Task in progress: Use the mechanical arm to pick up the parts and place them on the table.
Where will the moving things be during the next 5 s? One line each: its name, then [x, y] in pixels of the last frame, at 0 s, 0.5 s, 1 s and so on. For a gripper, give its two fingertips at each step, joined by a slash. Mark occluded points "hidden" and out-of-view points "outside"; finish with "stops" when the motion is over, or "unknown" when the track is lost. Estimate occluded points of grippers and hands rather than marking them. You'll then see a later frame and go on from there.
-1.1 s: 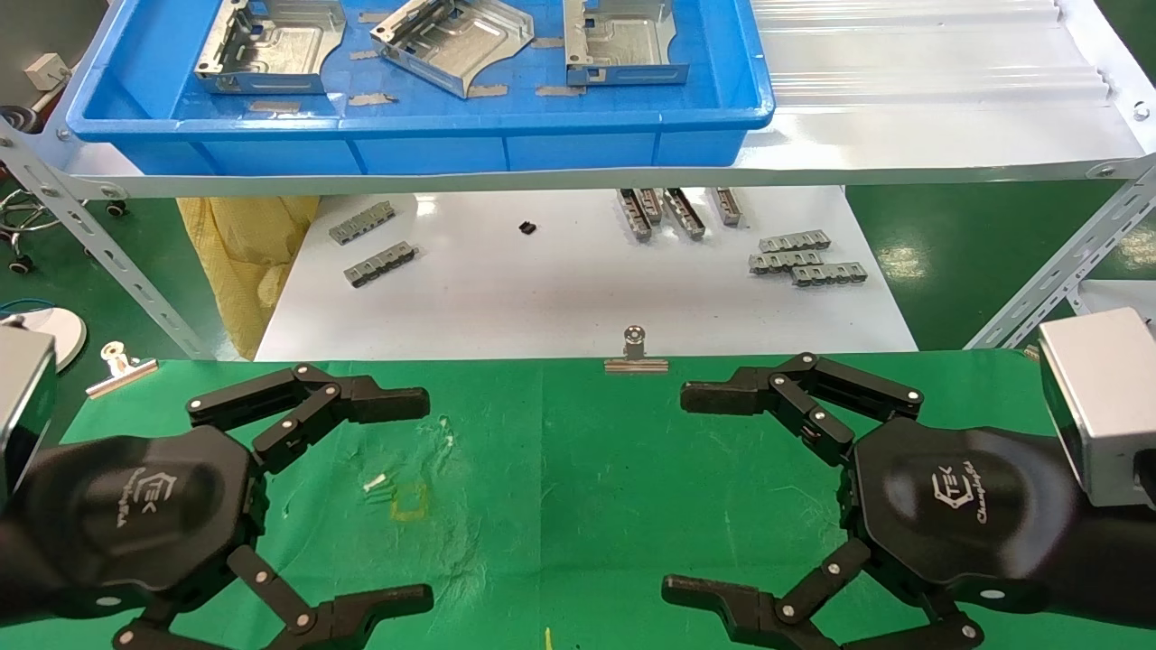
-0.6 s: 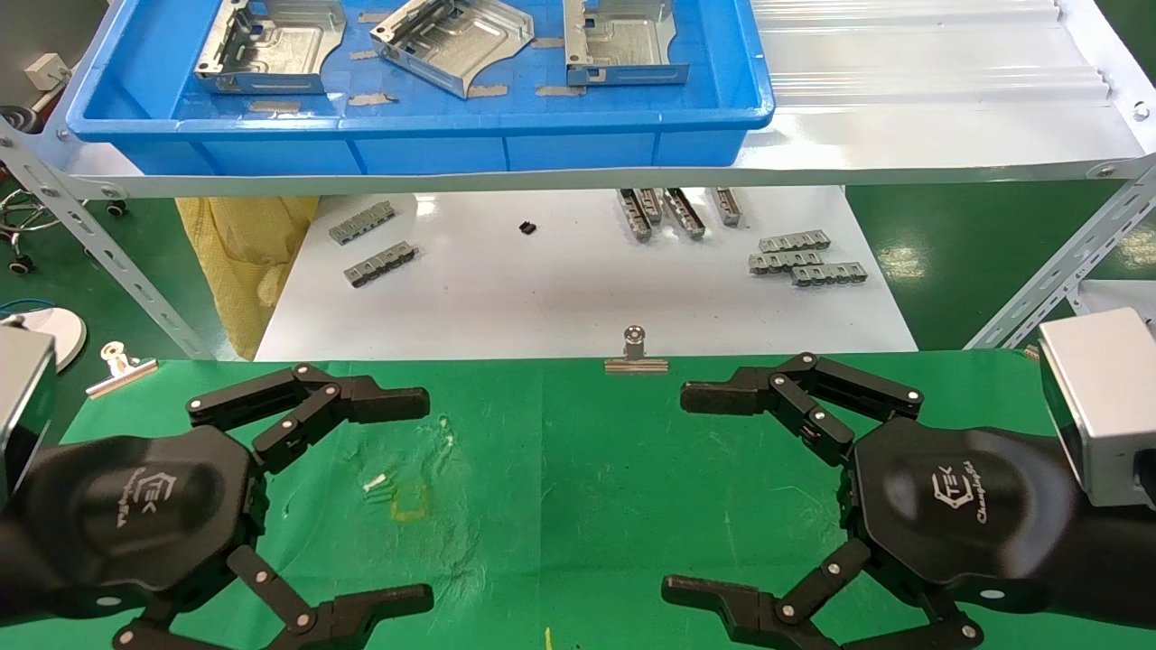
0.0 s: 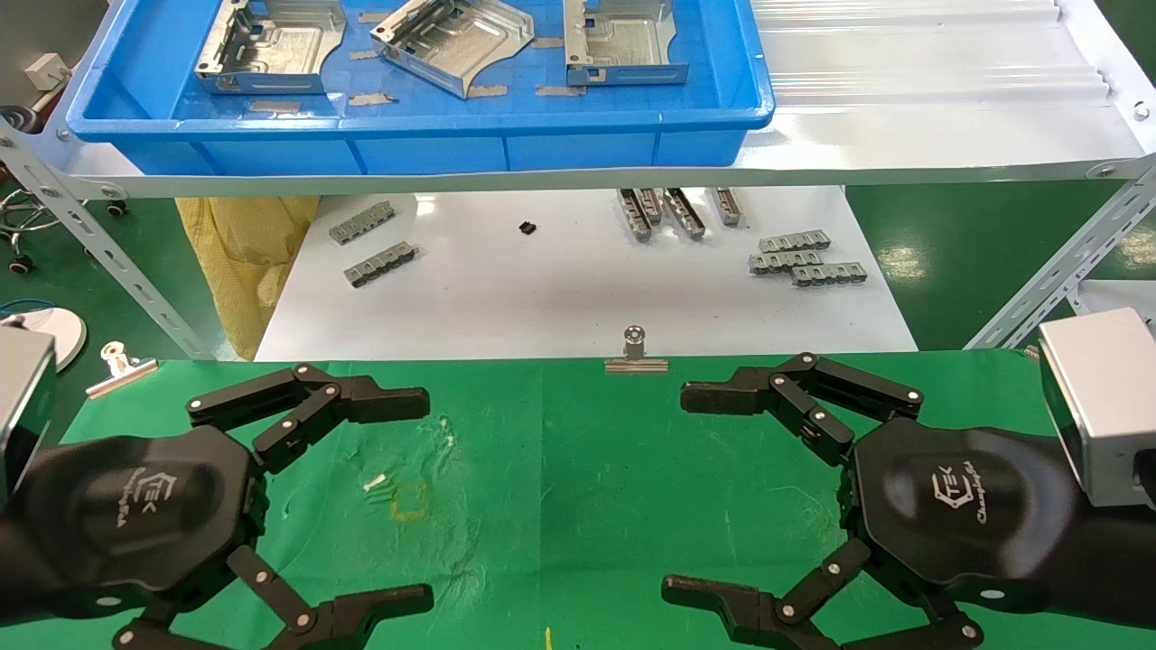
silver sheet-metal bracket: [453, 38] [453, 38] [453, 38] [453, 38] [453, 38] [453, 38] [453, 38] [453, 38] [458, 34] [490, 50] [557, 125]
robot's left gripper: [388, 610]/[395, 448] [388, 610]/[395, 448] [388, 610]/[395, 448] [389, 604]/[395, 442] [457, 267]/[426, 164] [488, 17]/outside [449, 36]/outside [433, 51]/[380, 13] [417, 50]/[390, 31] outside [494, 60]/[488, 46]
robot's right gripper: [618, 596]/[630, 412] [615, 592]/[628, 415] [602, 566]/[613, 431] [590, 521]/[596, 465] [590, 498]/[591, 486] [590, 496]/[591, 487] [590, 497]/[591, 487] [590, 507]/[593, 477] [594, 542]/[603, 449] [610, 583]/[622, 421] [617, 596]/[630, 413]

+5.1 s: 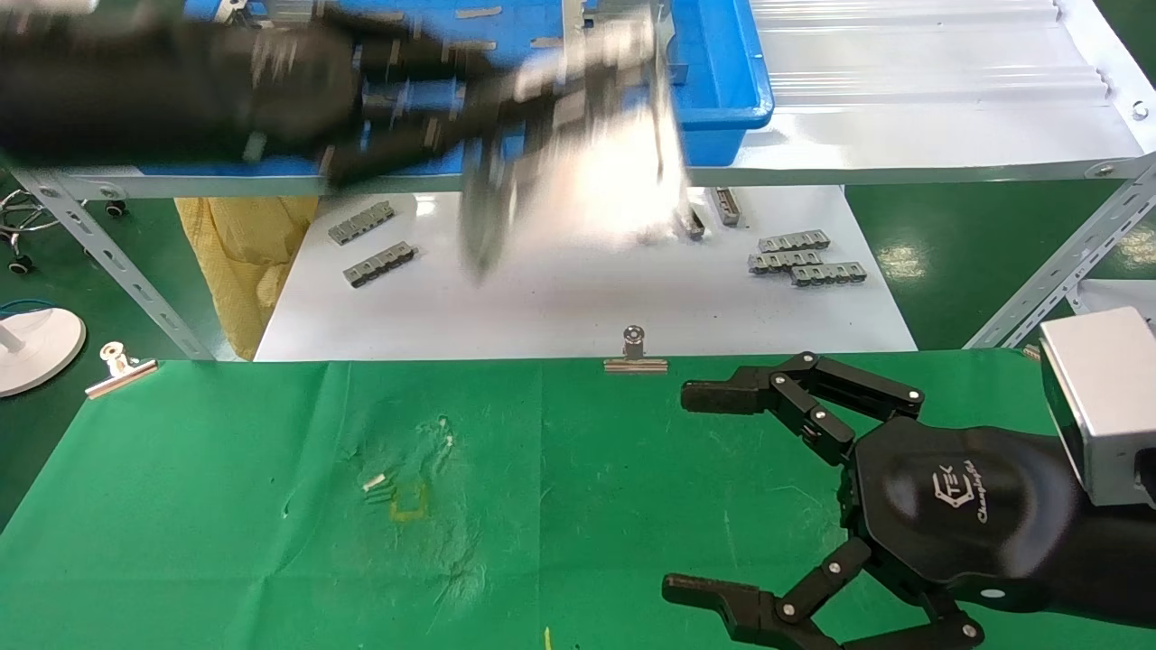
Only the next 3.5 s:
silver sheet-metal bracket: [574, 144] [516, 270] [457, 396] [412, 496] stops
robot's left gripper: [479, 124]/[474, 107] [410, 416]/[411, 401] [386, 461]/[387, 448] [389, 465]/[389, 447] [379, 446]/[371, 405] [375, 442]/[357, 379] [380, 440]/[360, 363] [384, 445]/[367, 357]

